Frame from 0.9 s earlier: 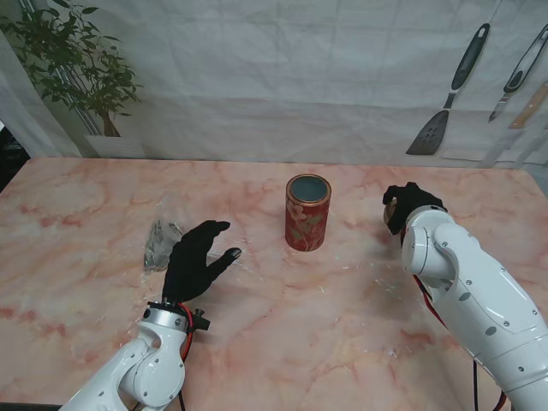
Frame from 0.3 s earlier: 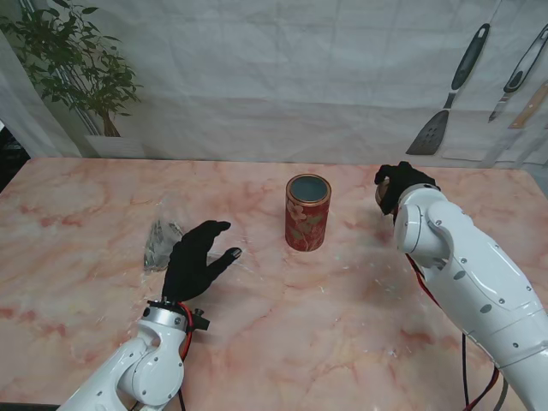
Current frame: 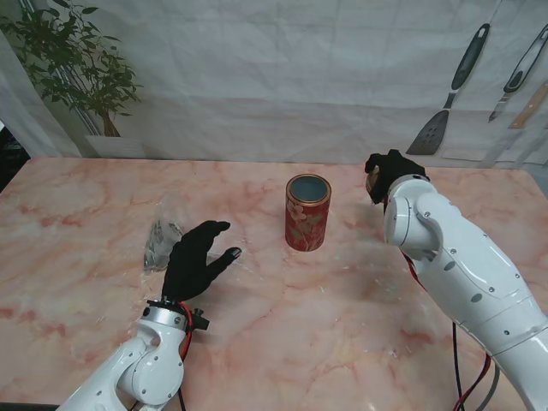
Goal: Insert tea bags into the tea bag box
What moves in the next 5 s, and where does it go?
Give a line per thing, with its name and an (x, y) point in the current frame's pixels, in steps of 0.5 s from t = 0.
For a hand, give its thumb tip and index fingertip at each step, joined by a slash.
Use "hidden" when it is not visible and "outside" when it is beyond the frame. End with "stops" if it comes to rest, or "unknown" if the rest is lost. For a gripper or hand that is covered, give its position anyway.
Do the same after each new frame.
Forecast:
round gold lid: (386, 181) (368, 171) (350, 161) (333, 159) (318, 162) (308, 171) (310, 175) (312, 178) (312, 183) stops
left hand: (238, 252)/(228, 224) (236, 252)/(226, 225) (235, 255)/(223, 229) stops
right hand: (376, 200)/(367, 170) (358, 192)/(348, 160) (340, 182)/(330, 150) (325, 180)/(313, 148) (310, 183)/(296, 152) (302, 194)/(285, 162) (306, 197)/(288, 166) (309, 199)/(289, 168) (310, 202)/(290, 173) (308, 203)/(288, 175) (306, 203)/(286, 175)

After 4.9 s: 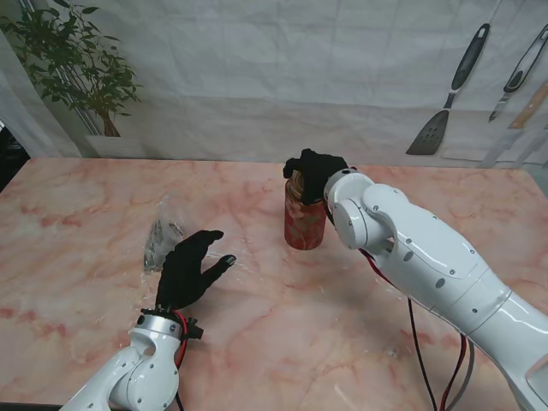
left hand: (234, 259)/(222, 234) (234, 259)/(222, 234) (234, 259)/(222, 234) (234, 259)/(222, 234) (234, 258)/(222, 234) (234, 258)/(222, 234) (234, 258)/(222, 233) (234, 253)/(223, 227) (237, 247)/(227, 221) (240, 242)/(231, 215) (242, 244)/(234, 217)
right hand: (306, 203)/(286, 175) (305, 203)/(288, 175) (303, 204)/(289, 175) (300, 204)/(289, 175) (297, 206)/(288, 174) (294, 207)/(286, 172) (292, 203)/(287, 160) (312, 201)/(310, 155) (329, 217)/(332, 173) (344, 238)/(351, 196) (353, 262)/(360, 220)

